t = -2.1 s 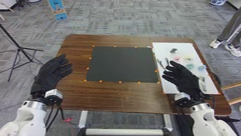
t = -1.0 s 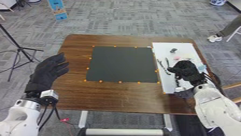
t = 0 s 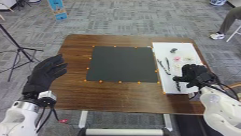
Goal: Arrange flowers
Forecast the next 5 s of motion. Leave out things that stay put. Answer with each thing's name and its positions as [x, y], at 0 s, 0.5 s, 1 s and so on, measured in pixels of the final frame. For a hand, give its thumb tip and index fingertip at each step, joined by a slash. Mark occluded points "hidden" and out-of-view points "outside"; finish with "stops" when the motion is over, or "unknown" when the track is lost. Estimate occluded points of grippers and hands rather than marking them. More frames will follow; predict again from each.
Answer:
short dark green sprig: [177, 83] [177, 83] [177, 83] [177, 83] [177, 84] [176, 84] [174, 80] [151, 69] hidden hidden [110, 77]
left robot hand: [50, 62]/[62, 55] [50, 63]/[62, 56] [50, 65]/[62, 58] [50, 65]/[62, 59] [50, 65]/[62, 59] [50, 65]/[62, 59] [45, 63]/[58, 56] [39, 61]/[52, 53] [39, 59]/[53, 51] [45, 57]/[58, 48] [48, 56]/[62, 46]
right robot hand: [173, 79]/[183, 74] [170, 85]/[178, 80] [172, 86]/[180, 81] [172, 86]/[179, 81] [172, 85]/[175, 80] [173, 87]/[175, 82] [170, 78]/[173, 73] [148, 65]/[150, 61] [116, 66]/[119, 61] [110, 67]/[113, 62] [113, 68]/[114, 62]

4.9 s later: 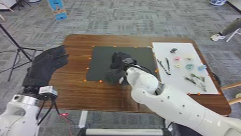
short dark green sprig: [110, 77] [110, 78] [110, 78] [110, 78] [109, 77] [106, 76] [105, 75] stops
left robot hand: [50, 55]/[64, 46] [39, 59]/[52, 49] [30, 62]/[44, 53] [29, 61]/[44, 52] [30, 61]/[44, 51] [31, 61]/[45, 51] [32, 60]/[47, 51] [33, 61]/[48, 52] [34, 61]/[49, 52] stops
right robot hand: [110, 67]/[113, 62] [120, 76]/[116, 67] [120, 83]/[115, 74] [118, 86]/[114, 80] [114, 87]/[111, 83] [110, 84]/[106, 80] [110, 80]/[107, 77] [112, 77]/[111, 72] [114, 75]/[115, 67] [154, 64]/[163, 59] [180, 67]/[191, 63]

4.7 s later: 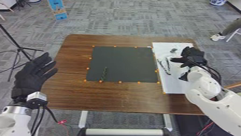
bushy light green sprig: hidden hidden [196, 81] [196, 81] [198, 81] [194, 77] [174, 66] [143, 58] [133, 63] [123, 68] [119, 70]
left robot hand: [33, 62]/[48, 53] [33, 63]/[49, 54] [34, 63]/[49, 54] [34, 63]/[50, 55] [34, 63]/[50, 55] [34, 63]/[50, 55] [35, 63]/[50, 54] [36, 62]/[52, 53] [38, 62]/[53, 53] [39, 62]/[54, 53] [40, 62]/[55, 53]
right robot hand: [170, 60]/[182, 56] [186, 72]/[198, 68] [196, 83]/[208, 79] [198, 88]/[208, 83] [198, 87]/[205, 82] [192, 81]/[197, 77] [172, 69]/[177, 66] [143, 62]/[146, 58] [133, 68]/[136, 63] [123, 73]/[125, 68] [119, 74]/[121, 69]

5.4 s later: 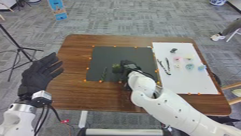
V-shaped dark green sprig: [165, 66] [165, 66] [165, 66] [165, 66] [165, 66] [165, 66] [164, 66] [159, 68] hidden hidden [161, 67]
right robot hand: [117, 71]/[121, 68] [123, 47]/[133, 45] [172, 54]/[183, 51] [163, 67]/[174, 64] [163, 70]/[174, 66] [161, 70]/[171, 66] [159, 71]/[164, 67] [154, 75]/[157, 70] [149, 74]/[153, 69] [146, 73]/[153, 68] [152, 71]/[161, 66]

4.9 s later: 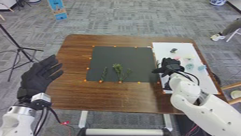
V-shaped dark green sprig: [161, 67] [159, 67] [149, 69] [143, 71] [141, 71] [140, 71] [138, 72] [140, 71] [140, 70] [137, 71] [135, 73]
right robot hand: [152, 72]/[162, 66] [152, 70]/[160, 66] [147, 75]/[149, 70] [140, 79]/[143, 73] [138, 79]/[140, 74] [135, 79]/[139, 73] [131, 79]/[138, 73] [137, 75]/[145, 70] [142, 75]/[145, 70] [138, 79]/[140, 74] [137, 78]/[139, 74]

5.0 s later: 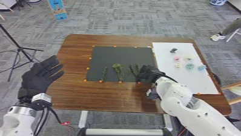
right robot hand: [137, 78]/[139, 74] [136, 76]/[141, 74] [135, 78]/[138, 76] [137, 79]/[133, 80] [137, 75]/[140, 73] [136, 73]/[135, 71] [135, 74]/[127, 73] [135, 76]/[129, 76] [135, 78]/[130, 80] [137, 79]/[132, 82] [139, 78]/[134, 80]

